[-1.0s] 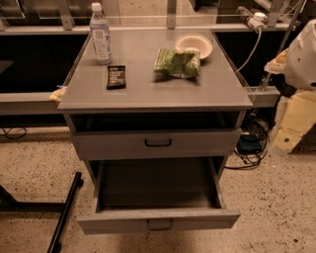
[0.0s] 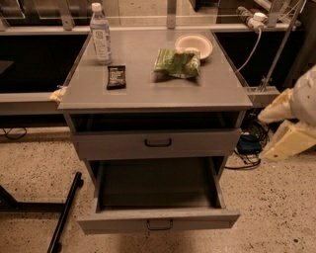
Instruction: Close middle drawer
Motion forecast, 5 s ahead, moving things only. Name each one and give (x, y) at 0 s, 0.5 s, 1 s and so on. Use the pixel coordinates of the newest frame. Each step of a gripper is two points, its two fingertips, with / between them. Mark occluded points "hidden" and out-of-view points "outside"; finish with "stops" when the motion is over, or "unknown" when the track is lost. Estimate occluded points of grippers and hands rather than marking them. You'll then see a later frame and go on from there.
robot gripper: (259, 118)/(262, 157) (251, 162)/(253, 173) (247, 179)/(249, 183) (245, 202)/(247, 207) (228, 222)/(230, 227) (213, 229)/(215, 235) (211, 229)/(213, 236) (210, 229)/(211, 235) (208, 225)/(210, 230) (206, 222)/(207, 227) (205, 216)/(206, 220)

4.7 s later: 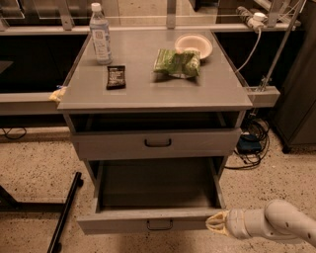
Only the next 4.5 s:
gray drawer with black handle: (159, 197) (159, 191) (158, 185) (158, 177) (157, 172) (157, 168) stops
robot gripper: (206, 221)/(207, 226) (205, 213)/(205, 218) (203, 203)/(203, 207) (200, 192)/(200, 195) (199, 183)/(200, 186) (200, 175)/(200, 179) (202, 176)/(203, 180) (206, 180)/(207, 184) (216, 177)/(218, 183) (228, 175)/(230, 183)

